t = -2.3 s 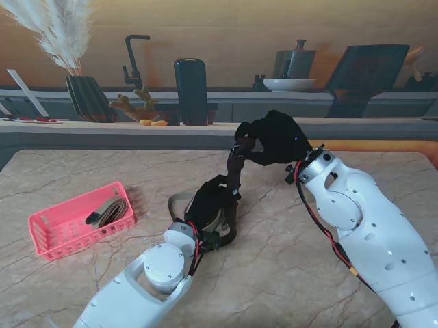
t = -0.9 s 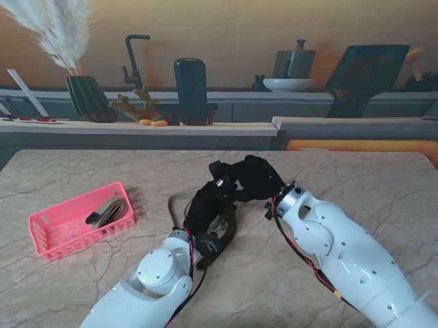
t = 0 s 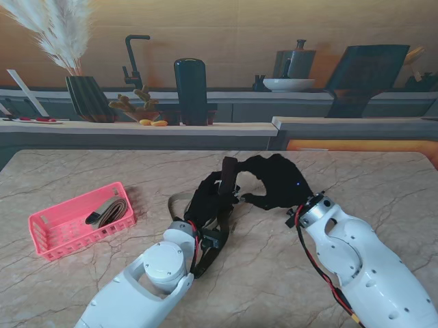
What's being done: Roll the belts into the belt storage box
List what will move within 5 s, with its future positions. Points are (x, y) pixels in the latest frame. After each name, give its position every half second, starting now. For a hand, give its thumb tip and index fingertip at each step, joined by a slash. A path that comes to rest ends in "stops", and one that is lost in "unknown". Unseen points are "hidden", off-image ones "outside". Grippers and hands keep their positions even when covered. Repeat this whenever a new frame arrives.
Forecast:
dark brown belt: (223, 206) (227, 200) (226, 200) (227, 195) (231, 189) (235, 186) (233, 194) (230, 203) stops
left hand: (236, 191)/(220, 174) (239, 202)/(229, 178) (237, 195)/(228, 179) (237, 185)/(227, 178) (239, 184)/(229, 178) (239, 197)/(229, 182) (233, 194)/(224, 184) (227, 190)/(220, 185) (226, 190)/(216, 184) (228, 192)/(214, 180) (236, 196)/(220, 179)
right hand: (242, 197)/(234, 167) (246, 192)/(244, 158) (237, 195)/(231, 172) (238, 185)/(234, 163) (241, 169)/(238, 147) (242, 154)/(240, 133) (238, 170)/(233, 148) (233, 187)/(224, 164) (232, 197)/(223, 174) (233, 204)/(227, 179) (242, 196)/(231, 161)

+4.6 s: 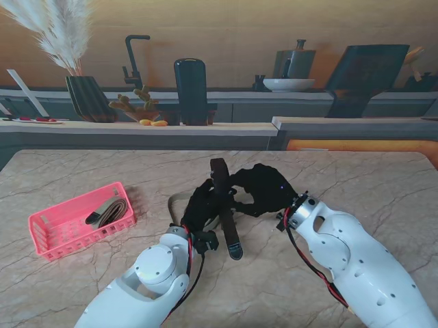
dark brown belt: (224, 203) (229, 205) (231, 209) (229, 208) (232, 194) (234, 181) (231, 178) (223, 182) (219, 185) (218, 185) (211, 179)
left hand: (229, 192)/(214, 180) (238, 198)/(223, 181) (242, 202)/(230, 185) (238, 199)/(229, 185) (243, 188)/(230, 180) (241, 185)/(229, 181) (231, 189)/(225, 184) (214, 180)/(216, 181) (208, 174)/(211, 177) (213, 174)/(208, 175) (208, 169)/(197, 169)
right hand: (233, 205)/(227, 180) (243, 196)/(232, 162) (242, 199)/(232, 169) (238, 199)/(230, 178) (243, 187)/(237, 167) (243, 179)/(238, 160) (237, 180)/(229, 162) (233, 190)/(222, 169) (234, 201)/(221, 176) (233, 204)/(221, 180) (230, 205)/(222, 178)

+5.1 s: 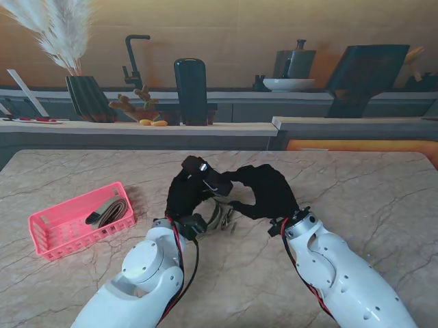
dark brown belt: (207, 176) (161, 178) (106, 190) (79, 204) (73, 211) (71, 215) (69, 218) (69, 220) (69, 225) (68, 227) (68, 228)
left hand: (205, 166)/(192, 166) (170, 177)/(156, 159) (120, 196)/(106, 174) (97, 213)/(81, 189) (92, 217)/(73, 194) (89, 219)/(69, 196) (87, 220)/(65, 197) (86, 222)/(66, 198) (88, 224)/(66, 201) (94, 222)/(74, 202) (100, 219)/(84, 200)
right hand: (230, 204)/(223, 176) (234, 201)/(232, 176) (236, 200)/(235, 178) (237, 201)/(237, 181) (239, 201)/(238, 181) (240, 200)/(240, 182) (241, 200)/(241, 182) stops

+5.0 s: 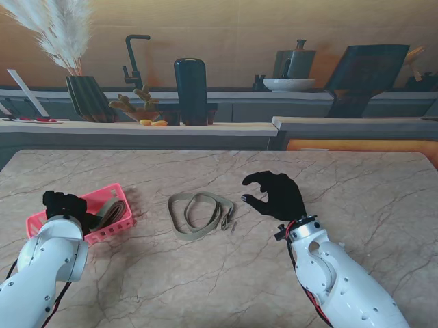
left hand: (100, 219)/(83, 201) (99, 219)/(88, 200) (105, 213)/(99, 191) (134, 210)/(130, 190) (169, 209)/(167, 192) (196, 207)/(196, 194) (195, 206)/(194, 193) stops
right hand: (243, 197)/(244, 183) (244, 197)/(244, 182) (245, 198)/(245, 183) (244, 204)/(241, 186) (242, 212)/(235, 191) (240, 218)/(229, 194) (235, 216)/(225, 193) (231, 215)/(220, 193) (226, 211)/(217, 194) (223, 205)/(217, 195) (232, 194)/(227, 186)

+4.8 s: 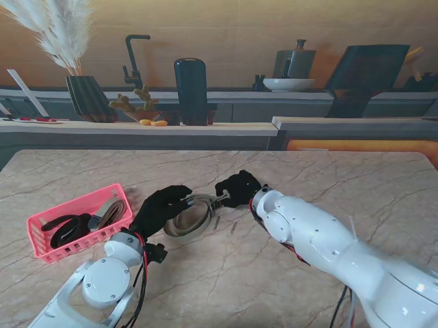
khaki canvas belt: (194, 214) (201, 209) (204, 208) (206, 207) (206, 205) (207, 204) (207, 203) (205, 204) (204, 205) (207, 208) (212, 215)
left hand: (191, 202)/(191, 191) (198, 204)/(197, 194) (205, 200)/(203, 189) (213, 197)/(208, 183) (225, 200)/(221, 185) (232, 198)/(225, 187) (229, 191)/(217, 180) (223, 187)/(212, 175) (220, 191)/(216, 175) (225, 200)/(222, 185) (233, 210)/(227, 197)
right hand: (224, 202)/(218, 193) (245, 184)/(240, 175) (248, 179)/(243, 170) (250, 174)/(246, 165) (243, 172)/(239, 162) (232, 175)/(230, 165) (225, 186)/(221, 172) (219, 198)/(215, 179) (218, 211)/(213, 185) (225, 217)/(214, 189) (235, 214)/(217, 192)

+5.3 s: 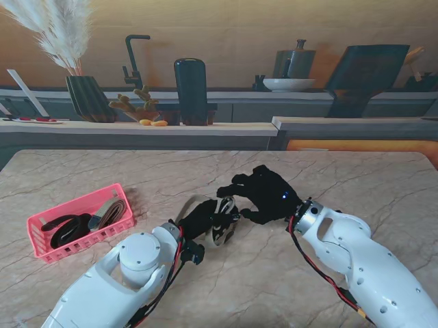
khaki canvas belt: (215, 219) (215, 220) (218, 215) (224, 206) (229, 195) (229, 190) (223, 194) (218, 201) (217, 204) (220, 199) (223, 194)
left hand: (237, 216)/(231, 205) (240, 219)/(231, 207) (236, 214)/(229, 201) (227, 202)/(225, 188) (231, 196)/(228, 176) (240, 195)/(233, 174) (234, 192)/(224, 174) (228, 189)/(214, 168) (225, 188)/(213, 164) (228, 186)/(218, 166) (230, 186)/(220, 168)
right hand: (242, 212)/(219, 193) (237, 212)/(221, 198) (239, 202)/(230, 191) (249, 184)/(244, 174) (258, 167)/(254, 155) (246, 164)/(243, 152) (232, 176)/(230, 164) (220, 195)/(220, 177) (217, 204)/(216, 180) (223, 196)/(224, 174) (230, 192)/(231, 171)

